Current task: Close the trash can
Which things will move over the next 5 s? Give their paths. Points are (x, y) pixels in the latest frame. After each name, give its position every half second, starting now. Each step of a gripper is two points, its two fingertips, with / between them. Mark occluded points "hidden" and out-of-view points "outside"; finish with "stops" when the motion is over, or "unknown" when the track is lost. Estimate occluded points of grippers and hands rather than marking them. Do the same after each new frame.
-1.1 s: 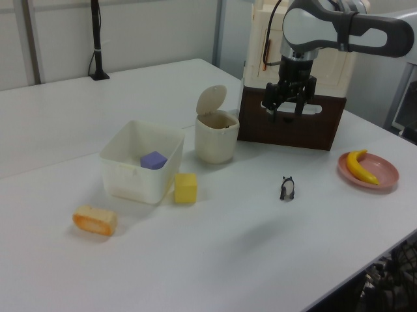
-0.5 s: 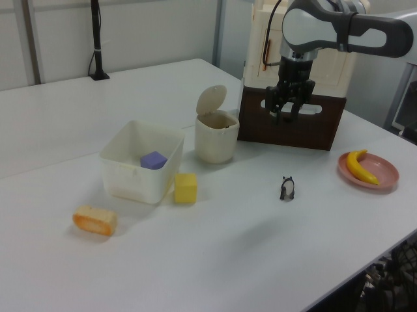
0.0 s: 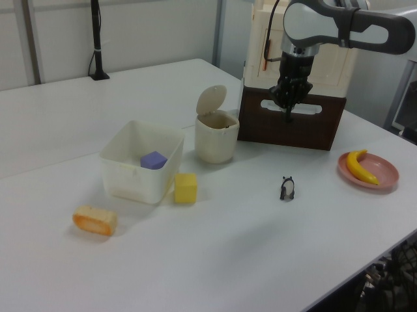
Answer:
white trash can lid: (211, 100) (211, 100) (211, 100) (211, 100) (212, 101) (214, 105) (216, 115) stops
gripper: (285, 119)/(285, 119) (271, 103)/(271, 103) (239, 83)/(239, 83) (217, 66)/(216, 66) (211, 74)/(211, 74) (219, 95)/(219, 95) (231, 115)/(231, 115) (231, 125)/(231, 126) (231, 125)/(231, 125) (229, 121)/(229, 121) (225, 116)/(225, 117)

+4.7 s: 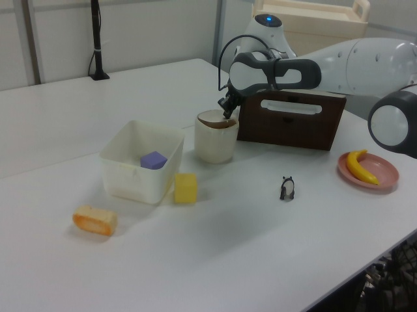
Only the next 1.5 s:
gripper: (227, 117)/(227, 117) (224, 121)/(224, 121) (226, 122)/(226, 122) (246, 111)/(246, 111)

